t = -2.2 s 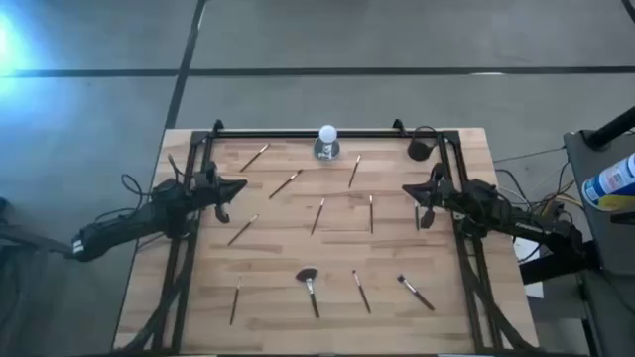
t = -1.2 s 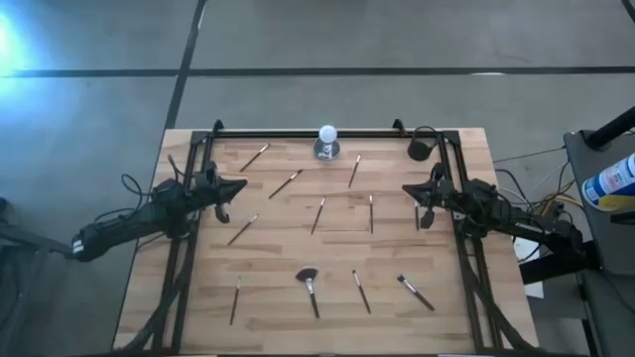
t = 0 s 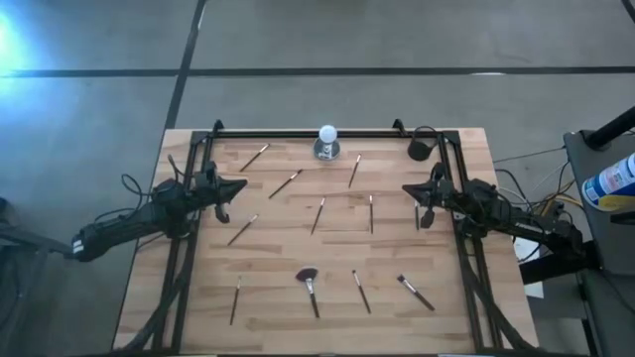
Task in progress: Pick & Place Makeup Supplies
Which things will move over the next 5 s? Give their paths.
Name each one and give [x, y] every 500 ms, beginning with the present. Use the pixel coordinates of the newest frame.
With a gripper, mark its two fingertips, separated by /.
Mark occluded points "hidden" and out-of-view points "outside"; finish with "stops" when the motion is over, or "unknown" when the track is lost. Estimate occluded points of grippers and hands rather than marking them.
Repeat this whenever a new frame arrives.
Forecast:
thin black makeup brush: [417, 211] [417, 211] [417, 211] [417, 211] [417, 211] [417, 211] [417, 209] [408, 195] hidden hidden hidden
robot's right gripper: [402, 188]/[402, 187] [412, 177]/[412, 177] [412, 170]/[412, 170] [420, 187]/[420, 187] [417, 193]/[422, 193] [414, 195]/[419, 195] [414, 194]/[414, 194] [394, 176]/[394, 176] [403, 126]/[403, 126] [423, 98]/[423, 98] [427, 112]/[427, 112]

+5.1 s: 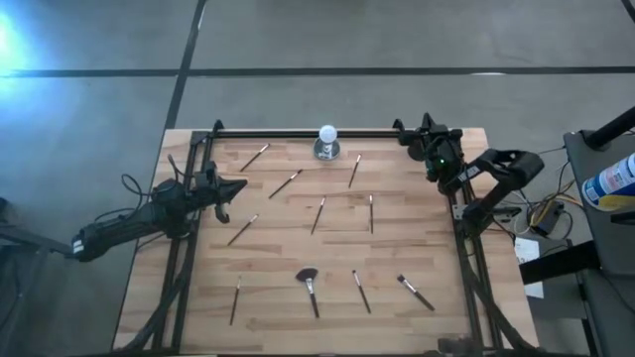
robot's left gripper: [249, 184]/[249, 184] [249, 185]/[249, 185] [249, 184]/[249, 184] [249, 184]/[249, 184] [249, 184]/[249, 184] [249, 184]/[249, 184] [249, 184]/[249, 184] [244, 178]/[244, 178] [247, 171]/[247, 171] [273, 175]/[273, 175] [278, 198]/[281, 200]
robot's right gripper: [425, 114]/[425, 114] [422, 112]/[422, 112] [424, 113]/[424, 113] [425, 114]/[426, 114] [425, 114]/[427, 114] [414, 118]/[414, 118] [392, 143]/[392, 143] [387, 158]/[387, 158] stops

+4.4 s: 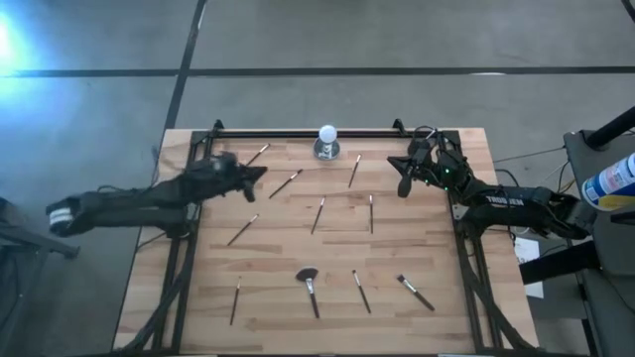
thin black makeup brush: [243, 230] [243, 230] [243, 230] [243, 230] [244, 231] [249, 228] [272, 210] [297, 193] [309, 190] [321, 187] [330, 184]
robot's left gripper: [269, 170]/[269, 170] [277, 194]/[279, 195] [267, 213]/[273, 216] [254, 216]/[259, 219] [256, 217]/[259, 218] [258, 212]/[258, 212] [281, 189]/[281, 189] [297, 175]/[297, 175] [317, 170]/[317, 170] [329, 173]/[329, 173] [329, 172]/[329, 172]
robot's right gripper: [387, 159]/[387, 159] [387, 160]/[387, 160] [387, 160]/[387, 160] [387, 160]/[387, 160] [387, 160]/[387, 160] [387, 160]/[387, 160] [387, 160]/[387, 160] [385, 164]/[385, 164] [375, 172]/[375, 171] [360, 180]/[360, 174] [340, 183]/[340, 173]

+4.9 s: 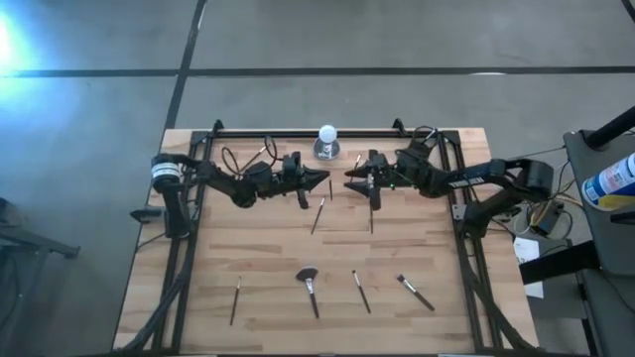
thin black makeup brush: [330, 184] [331, 183] [331, 182] [343, 177] hidden hidden hidden hidden hidden hidden hidden
robot's right gripper: [344, 184]/[344, 174] [328, 179]/[329, 171] [328, 177]/[328, 176] [339, 172]/[339, 171] [383, 143]/[384, 143] [424, 114]/[424, 114] [422, 112]/[423, 112] [420, 114]/[421, 114] [418, 118]/[419, 118] [417, 122]/[419, 122] [417, 125]/[419, 125]

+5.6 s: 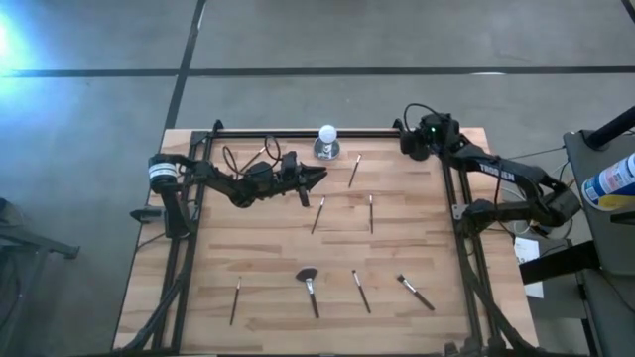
thin black makeup brush: [371, 214] [371, 214] [371, 214] [371, 214] [371, 214] [371, 214] [371, 214] [380, 209] [387, 191] [400, 168] hidden
robot's right gripper: [416, 129]/[420, 128] [420, 126]/[420, 126] [411, 132]/[411, 132] [397, 144]/[397, 144] [383, 170]/[383, 170] [373, 192]/[378, 190] [368, 201]/[373, 198] [373, 197]/[373, 196] [375, 178]/[375, 178] [398, 139]/[399, 138] [432, 114]/[432, 114]

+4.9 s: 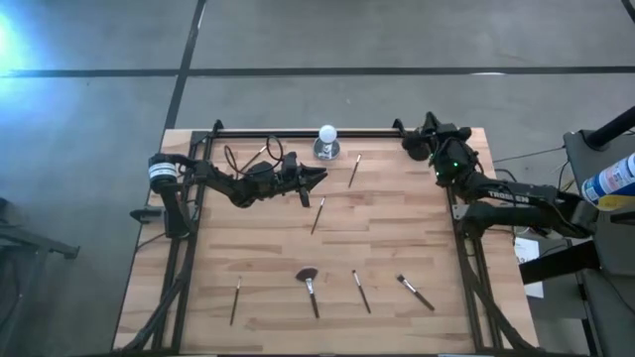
robot's left gripper: [326, 169]/[327, 173] [326, 169]/[327, 173] [326, 169]/[327, 173] [326, 169]/[327, 173] [326, 168]/[328, 171] [341, 164]/[342, 164] [336, 180]/[336, 180] [298, 168]/[300, 169] [298, 166]/[302, 169] [298, 169]/[299, 170] [306, 163]/[306, 163]
robot's right gripper: [428, 114]/[428, 114] [436, 115]/[437, 115] [425, 124]/[426, 124] [422, 123]/[426, 123] [410, 133]/[413, 131] [399, 148]/[399, 148] [394, 159]/[394, 159] stops

